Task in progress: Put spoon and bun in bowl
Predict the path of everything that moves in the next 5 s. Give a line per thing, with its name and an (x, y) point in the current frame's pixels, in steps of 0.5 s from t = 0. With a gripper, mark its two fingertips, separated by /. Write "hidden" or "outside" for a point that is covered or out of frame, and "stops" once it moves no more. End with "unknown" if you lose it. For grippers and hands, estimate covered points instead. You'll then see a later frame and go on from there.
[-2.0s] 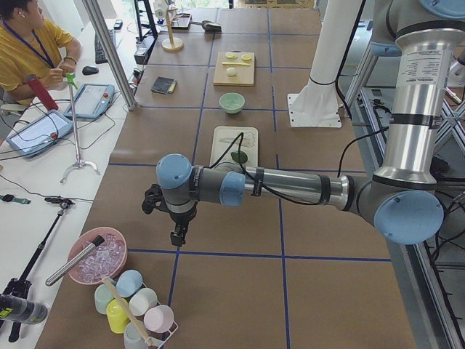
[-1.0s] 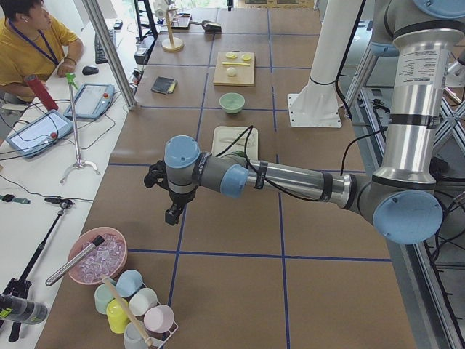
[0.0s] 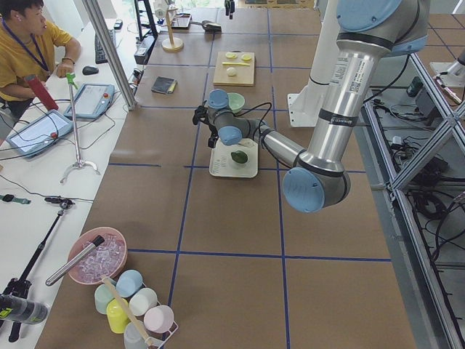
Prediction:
white spoon: (235, 142) (235, 142) (235, 142) (235, 142) (236, 140) (236, 134) (232, 108) (230, 100) (228, 102) hidden hidden
robot's left gripper: (214, 146)/(221, 132) (221, 142)/(226, 130) (224, 144)/(228, 133) (225, 144)/(228, 137) (226, 143)/(227, 139) (227, 134)/(227, 133) (225, 106)/(225, 105) (220, 96)/(220, 95) (220, 99)/(221, 93) (209, 110)/(212, 100) (199, 122)/(205, 113)
robot's right gripper: (234, 20)/(230, 16) (234, 20)/(231, 17) (234, 21)/(231, 18) (234, 21)/(231, 18) (234, 21)/(230, 18) (234, 21)/(230, 18) (233, 21)/(230, 18) (232, 22)/(229, 19) (231, 24)/(228, 20) (223, 35)/(223, 32) (228, 64)/(229, 58)

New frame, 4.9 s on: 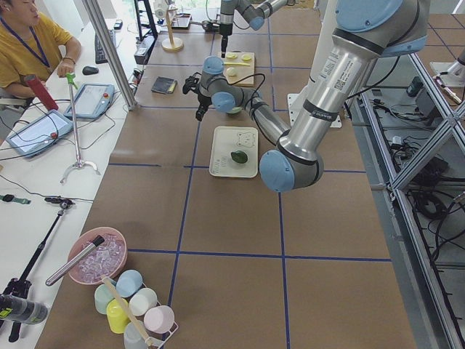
white bun: (231, 71) (231, 71) (231, 71) (231, 71) (229, 69) hidden hidden hidden hidden hidden (236, 106)
robot's left gripper: (200, 121)/(205, 111) (199, 125)/(205, 115) (200, 125)/(206, 115) (200, 126)/(206, 115) (200, 125)/(206, 115) (203, 123)/(209, 113) (204, 127)/(211, 116) (204, 127)/(210, 116) (202, 132)/(210, 121) (189, 168)/(201, 157) (167, 213)/(183, 197)
robot's right gripper: (225, 58)/(226, 53) (235, 74)/(236, 67) (235, 76)/(236, 67) (233, 76)/(234, 69) (231, 72)/(231, 70) (230, 75)/(230, 73) (235, 88)/(236, 85) (231, 99)/(233, 95) (230, 91)/(234, 85) (226, 56)/(228, 50) (226, 24)/(226, 16)

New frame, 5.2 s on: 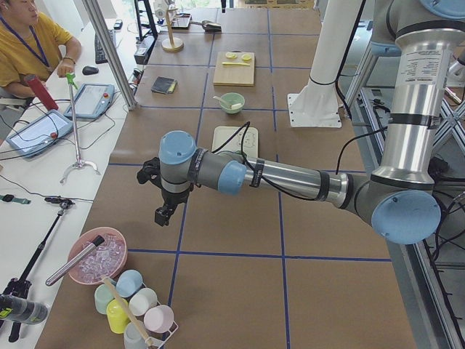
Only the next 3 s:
robot's left gripper: (167, 223)/(184, 203) (184, 236)/(196, 212) (182, 241)/(195, 217) (180, 235)/(194, 212) (190, 250)/(197, 225) (197, 247)/(204, 223) (197, 246)/(206, 222)
robot's right gripper: (227, 13)/(226, 6) (235, 7)/(234, 2) (236, 10)/(235, 4) (237, 11)/(236, 6) (236, 12)/(234, 7) (234, 11)/(233, 6) (232, 10)/(230, 5)

